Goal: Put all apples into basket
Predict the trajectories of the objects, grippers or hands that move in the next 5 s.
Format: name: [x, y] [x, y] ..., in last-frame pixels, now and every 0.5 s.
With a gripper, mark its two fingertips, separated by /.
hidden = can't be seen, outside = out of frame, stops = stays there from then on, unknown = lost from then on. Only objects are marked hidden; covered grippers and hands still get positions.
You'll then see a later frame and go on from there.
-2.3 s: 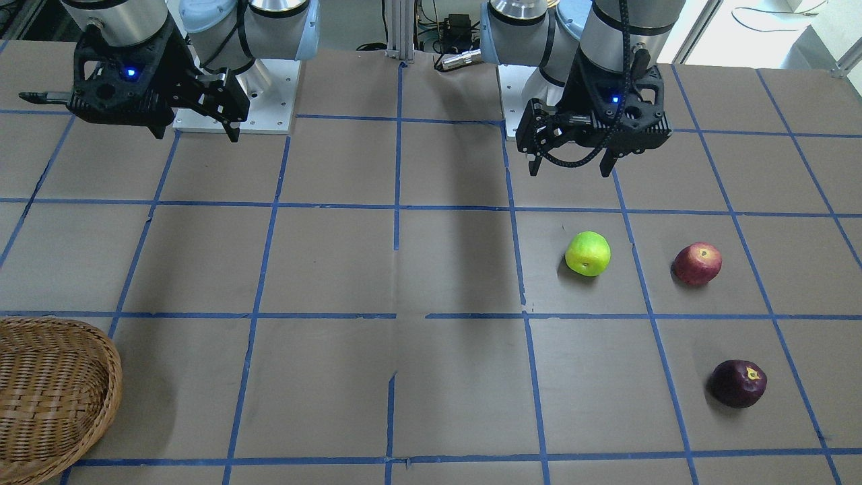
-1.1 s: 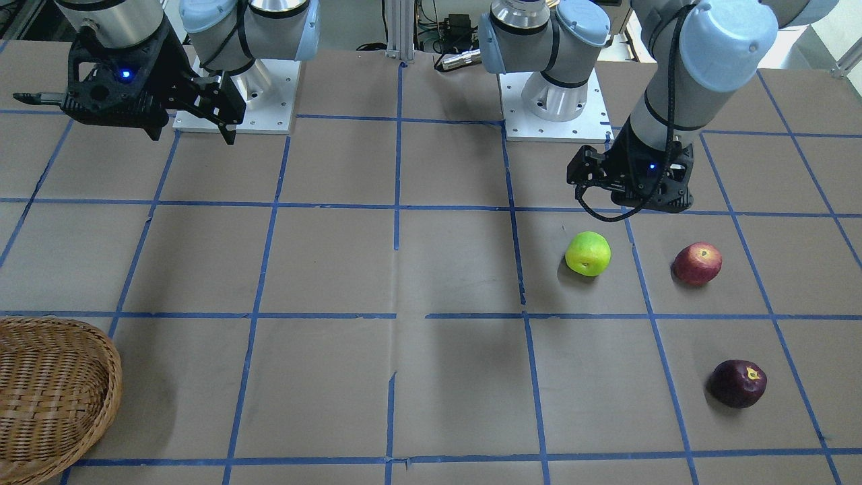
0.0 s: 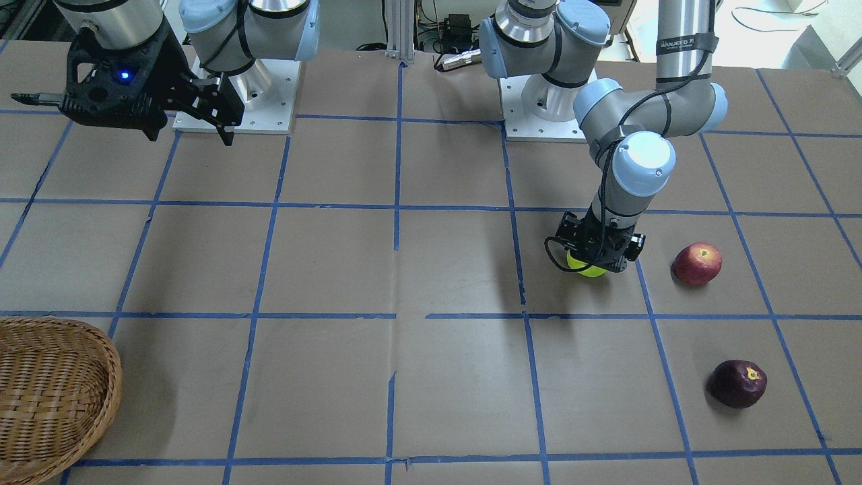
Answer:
green apple: [587, 253] [579, 270] [506, 281] [422, 291] [387, 293] [389, 290] [389, 288] [389, 288] [342, 303] [287, 320] [232, 337]
robot's left gripper: [610, 261]/[567, 247] [604, 268]/[564, 262] [492, 271]/[451, 273] [416, 276]/[376, 281] [434, 287]/[384, 294] [572, 288]/[518, 296] [708, 266]/[654, 268] [745, 250]/[696, 247] [725, 259]/[680, 256] [715, 271]/[673, 268] [697, 280]/[659, 278]
robot's right gripper: [229, 142]/[161, 138] [226, 145]/[158, 139] [221, 151]/[153, 145] [217, 163]/[149, 157] [232, 196]/[169, 191] [270, 233]/[209, 232] [371, 259]/[318, 269] [405, 275]/[356, 285] [410, 281]/[364, 291] [402, 292]/[361, 301] [266, 330]/[213, 329]

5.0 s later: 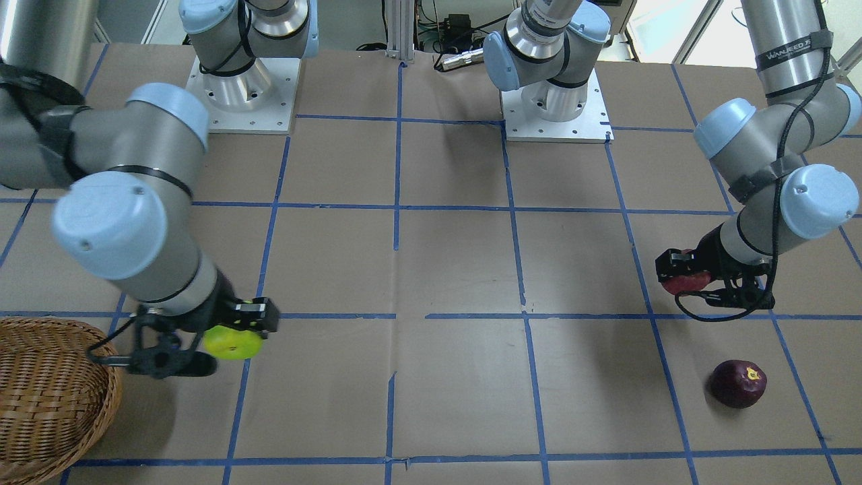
red apple: [686, 276] [539, 291] [430, 302] [411, 302] [392, 302] [392, 302] [392, 302] [392, 302] [392, 305] [393, 310] [393, 315]
dark purple apple: [737, 383] [737, 383] [737, 383] [737, 383] [737, 383] [737, 383] [737, 383] [737, 383] [703, 371] [644, 351] [585, 330]
robot's left gripper: [697, 280]/[659, 278] [567, 296]/[528, 305] [432, 295]/[395, 305] [422, 292]/[375, 303] [525, 301]/[472, 310] [709, 343]/[654, 342] [780, 379]/[724, 370] [770, 394]/[717, 383] [756, 389]/[713, 382] [714, 361]/[671, 357] [603, 329]/[561, 333]
robot's right gripper: [266, 330]/[213, 329] [50, 364]/outside outside outside outside [103, 352]/[24, 365] [290, 330]/[229, 336] [399, 303]/[347, 303] [414, 300]/[365, 298] [415, 291]/[368, 289] [411, 303]/[373, 299]

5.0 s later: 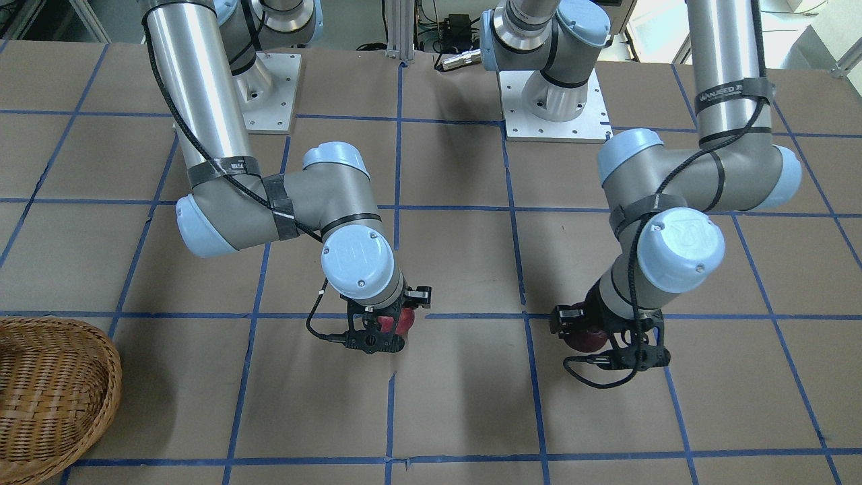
red apple: [393, 315] [258, 351] [119, 358] [1, 361] [5, 372] [9, 383] stops
dark purple apple: [585, 330] [475, 315] [426, 305] [393, 298] stops
robot's left gripper: [603, 329]/[561, 333] [503, 312]/[463, 322] [419, 292]/[380, 302] [425, 292]/[375, 303] [495, 240]/[436, 248] [588, 153]/[524, 157] [604, 153]/[542, 157] [612, 150]/[549, 155] [623, 149]/[558, 155] stops
robot's right gripper: [411, 303]/[373, 299] [302, 338]/[260, 328] [112, 349]/[62, 339] [16, 355]/outside [22, 374]/outside [32, 372]/outside [31, 352]/outside [173, 329]/[109, 324] [335, 301]/[278, 296] [404, 293]/[352, 291] [412, 292]/[363, 290]

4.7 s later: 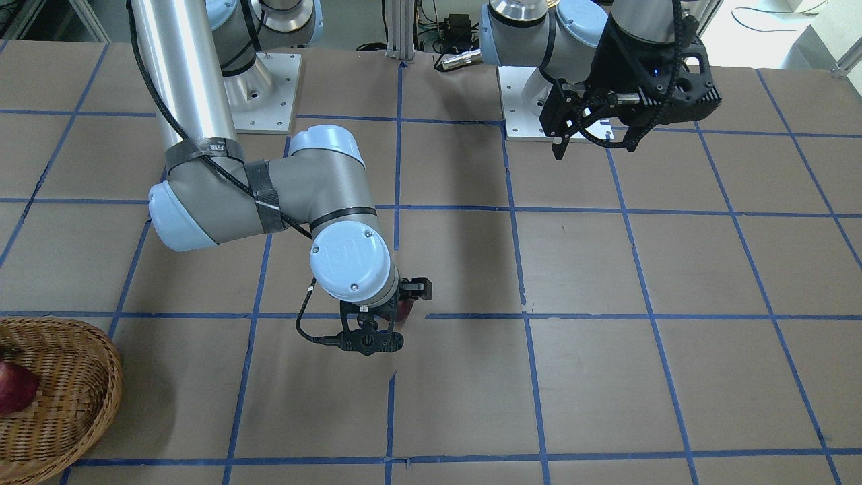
dark purple apple: [393, 298] [393, 298] [360, 309] [321, 322] [251, 339] [101, 366] [40, 379] [46, 381] [50, 381] stops
robot's right gripper: [411, 293]/[360, 291] [413, 291]/[365, 290] [419, 293]/[372, 292] [409, 303]/[369, 301] [271, 334]/[225, 323] [105, 358]/[54, 348] [54, 374]/[4, 369] [66, 376]/[20, 373] [70, 377]/[13, 377] [56, 324]/outside [132, 233]/[62, 235]

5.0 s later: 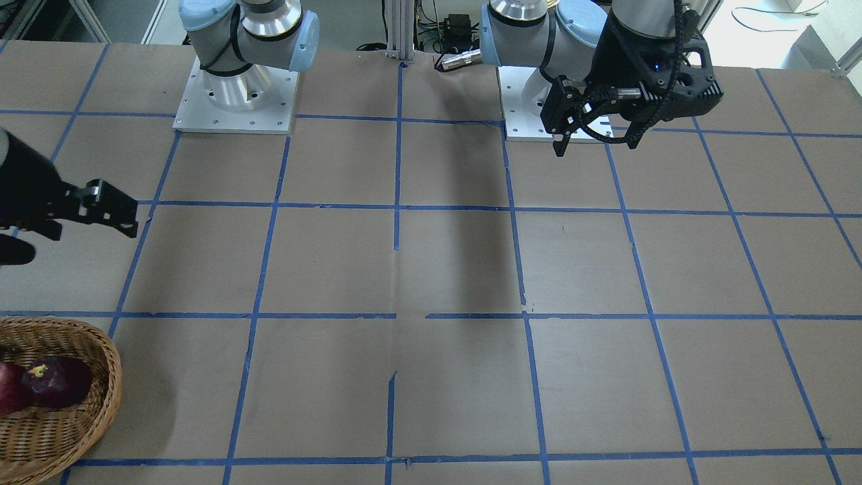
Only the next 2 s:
robot's right gripper: [132, 233]/[62, 235] [207, 183]/[139, 179] [245, 164]/[179, 162] [239, 155]/[173, 153] [232, 153]/[164, 151]

